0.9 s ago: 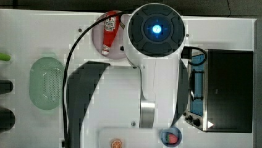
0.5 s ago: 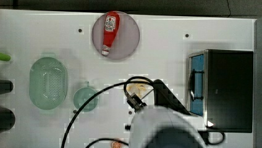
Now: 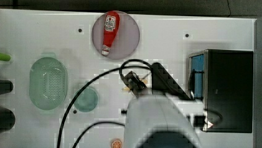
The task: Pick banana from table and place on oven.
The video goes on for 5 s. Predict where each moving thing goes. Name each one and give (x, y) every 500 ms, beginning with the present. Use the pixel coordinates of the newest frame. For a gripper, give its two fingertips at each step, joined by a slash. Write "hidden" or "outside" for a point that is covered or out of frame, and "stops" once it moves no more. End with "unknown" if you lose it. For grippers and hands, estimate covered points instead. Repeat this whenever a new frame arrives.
yellow peeled banana: (136, 87) (136, 87) (136, 87) (137, 87) (137, 87) (138, 86) (141, 87) (146, 76) (177, 86) (214, 101) (231, 104)
gripper: (156, 104)/(136, 80) (147, 90)/(134, 74) (147, 92)/(136, 79) (143, 93)/(132, 81) (141, 93)/(135, 87) (141, 89)/(137, 84) (144, 92)/(138, 85) (151, 86)/(142, 76) (185, 82)/(178, 73) (233, 102)/(226, 95) (256, 112)/(240, 98)

